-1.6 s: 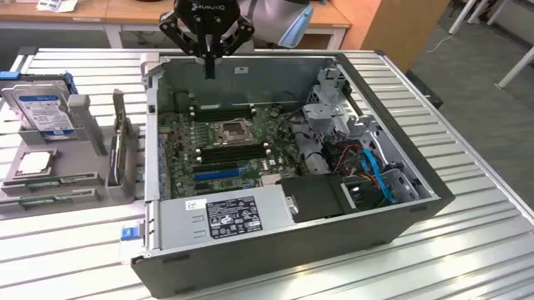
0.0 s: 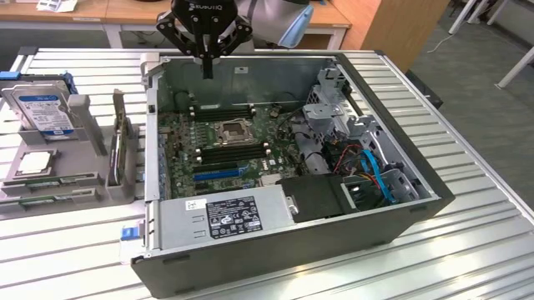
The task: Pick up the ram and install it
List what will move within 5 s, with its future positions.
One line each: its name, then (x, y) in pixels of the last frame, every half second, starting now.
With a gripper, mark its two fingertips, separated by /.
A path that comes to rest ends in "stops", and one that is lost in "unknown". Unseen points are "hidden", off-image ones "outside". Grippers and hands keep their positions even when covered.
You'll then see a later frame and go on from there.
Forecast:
black Robotiq gripper: (206, 77)/(211, 77) (201, 78)/(206, 78) (196, 78)/(201, 78) (188, 79)/(193, 79) (180, 79)/(185, 79) (173, 79)/(178, 79) (164, 80)/(169, 80) (156, 80)/(161, 80) (148, 80)/(153, 80) (141, 80)/(146, 80) (133, 80)/(138, 80)

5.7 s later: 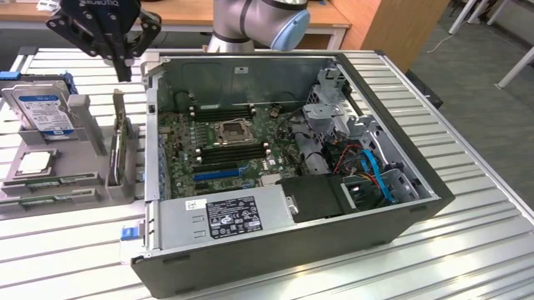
black Robotiq gripper: (122, 81)/(128, 81) (113, 81)/(119, 81) (105, 82)/(111, 82) (97, 82)/(103, 82) (89, 82)/(95, 82) (81, 82)/(87, 82) (73, 82)/(78, 82) (64, 83)/(70, 83) (56, 83)/(62, 83) (48, 83)/(53, 83) (39, 83)/(45, 83)

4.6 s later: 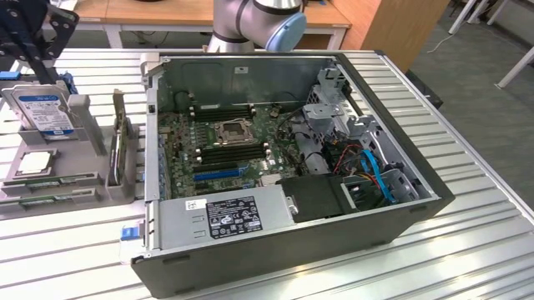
black Robotiq gripper: (46, 83)/(52, 83) (38, 84)/(43, 84) (29, 84)/(35, 84) (21, 84)/(27, 84) (13, 84)/(20, 84) (5, 85)/(12, 85) outside outside outside outside outside

